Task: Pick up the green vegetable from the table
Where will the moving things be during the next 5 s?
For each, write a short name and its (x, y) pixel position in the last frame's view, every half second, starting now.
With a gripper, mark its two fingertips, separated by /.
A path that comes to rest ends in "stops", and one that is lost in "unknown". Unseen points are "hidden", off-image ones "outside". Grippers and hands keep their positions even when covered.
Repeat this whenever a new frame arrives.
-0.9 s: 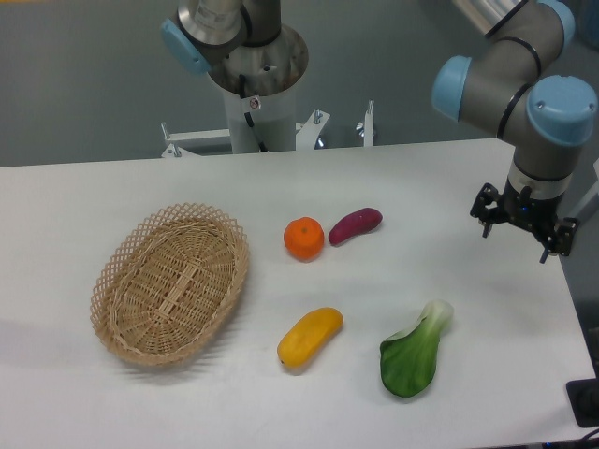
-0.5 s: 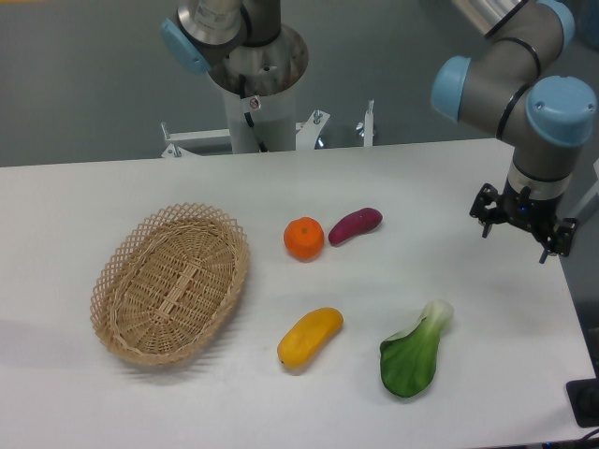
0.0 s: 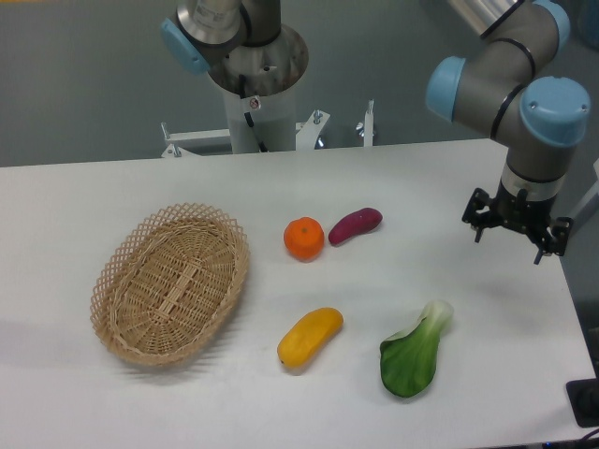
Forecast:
green bok choy: (415, 354) (415, 354) (415, 354) (415, 354) (415, 354) (419, 359) (436, 342) (473, 303) (497, 283) (517, 268) (532, 257)
gripper: (535, 257)/(481, 238) (498, 286)/(444, 270) (468, 329)/(417, 309) (451, 347)/(405, 321) (441, 357)/(397, 330) (421, 349)/(418, 347) (434, 334)/(434, 334) (466, 292)/(464, 292) (506, 247)/(504, 246) (524, 244)/(522, 243) (529, 242)/(527, 241)

